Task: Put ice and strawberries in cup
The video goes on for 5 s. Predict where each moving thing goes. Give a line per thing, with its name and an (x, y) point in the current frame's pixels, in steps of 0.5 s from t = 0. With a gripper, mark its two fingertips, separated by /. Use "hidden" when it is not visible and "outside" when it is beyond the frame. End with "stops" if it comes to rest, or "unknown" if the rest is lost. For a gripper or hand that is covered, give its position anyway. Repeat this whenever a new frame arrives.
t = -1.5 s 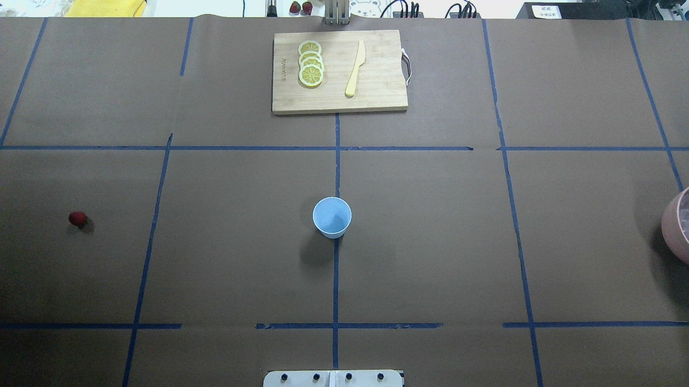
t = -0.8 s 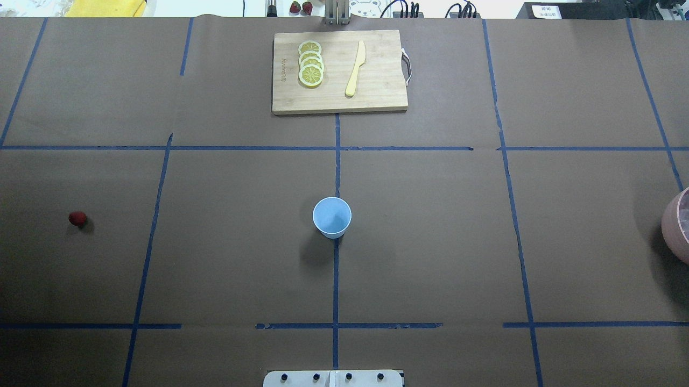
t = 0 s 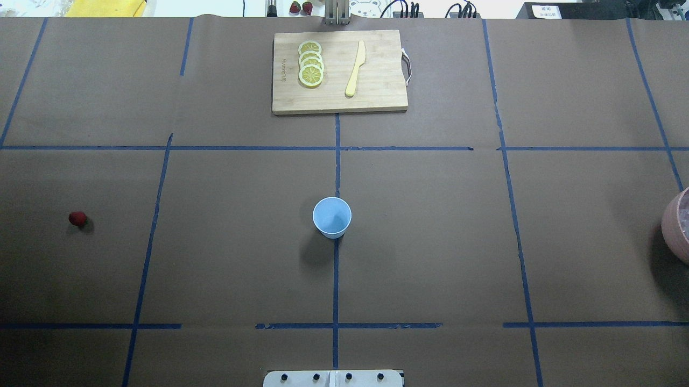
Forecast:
right gripper: outside outside outside outside outside outside outside outside (627, 139)/(637, 136) (520, 160)/(531, 159) (412, 182)/(425, 181)

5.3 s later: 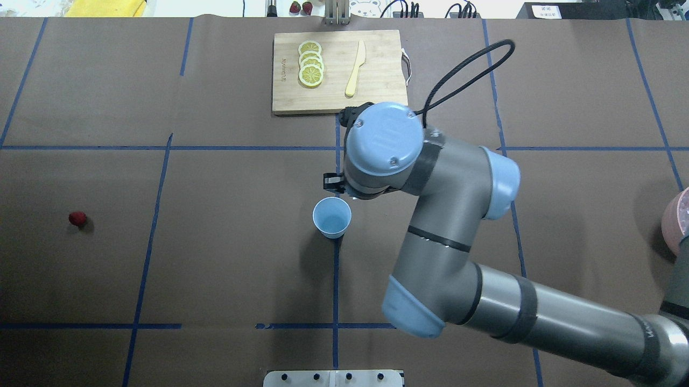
right gripper: (347, 195)/(361, 195) (327, 210)/(341, 210) (320, 213)/(346, 213) (327, 199)/(373, 200) (426, 183)/(469, 176) (533, 167)/(570, 151) (638, 173)/(672, 158) outside outside outside outside

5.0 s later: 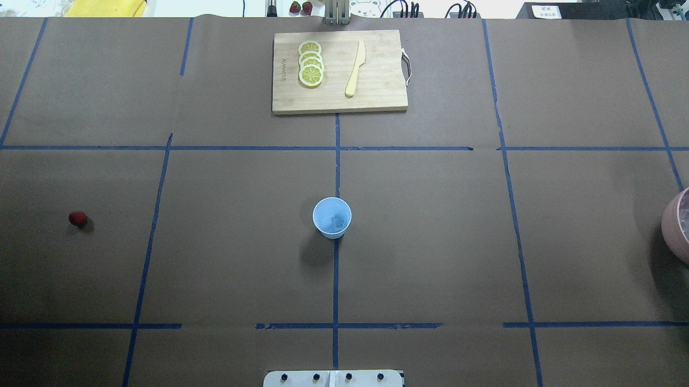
clear ice cube: hidden hidden hidden hidden hidden hidden hidden (647, 184) (566, 177) hidden hidden
right gripper: outside outside outside outside outside outside outside (641, 183)/(651, 181) (559, 176)/(571, 173) (458, 184)/(471, 181) (362, 201)/(376, 201)

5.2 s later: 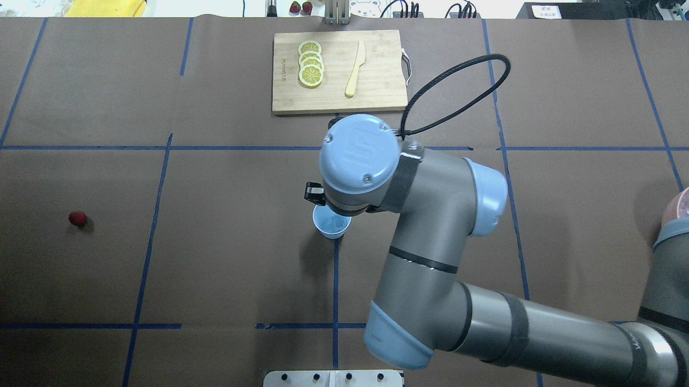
right gripper: (331, 206)/(344, 207) (325, 213)/(339, 215) (323, 214)/(342, 216) (312, 206)/(353, 210) (357, 177)/(406, 179) (454, 159)/(502, 150) (594, 157)/(634, 139) outside outside outside outside

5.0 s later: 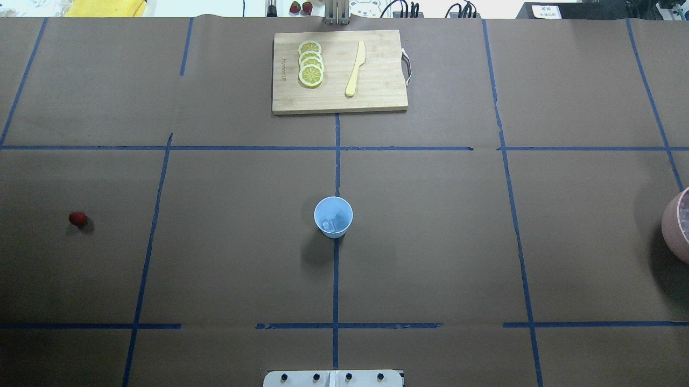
clear ice cube: hidden hidden hidden hidden hidden hidden (581, 149) (486, 170) (391, 190) hidden hidden
right gripper: outside outside outside outside outside outside (582, 156)/(588, 145) (484, 174)/(493, 168) (385, 192)/(399, 191) (335, 200)/(349, 200) (325, 209)/(339, 210)

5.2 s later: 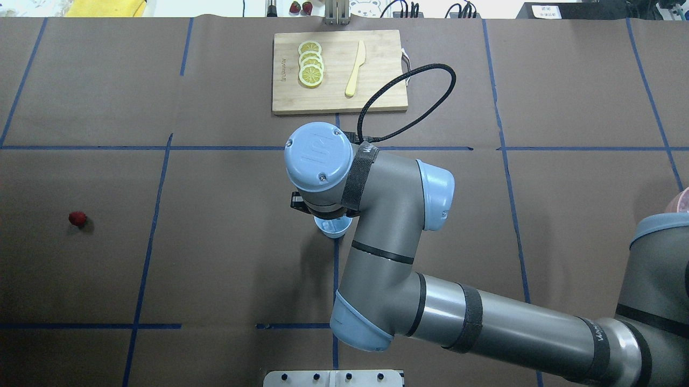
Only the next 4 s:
right gripper: (325, 213)/(339, 214) (314, 208)/(351, 210) (338, 181)/(387, 182) (418, 145)/(468, 143) (569, 129)/(612, 115) outside outside outside outside

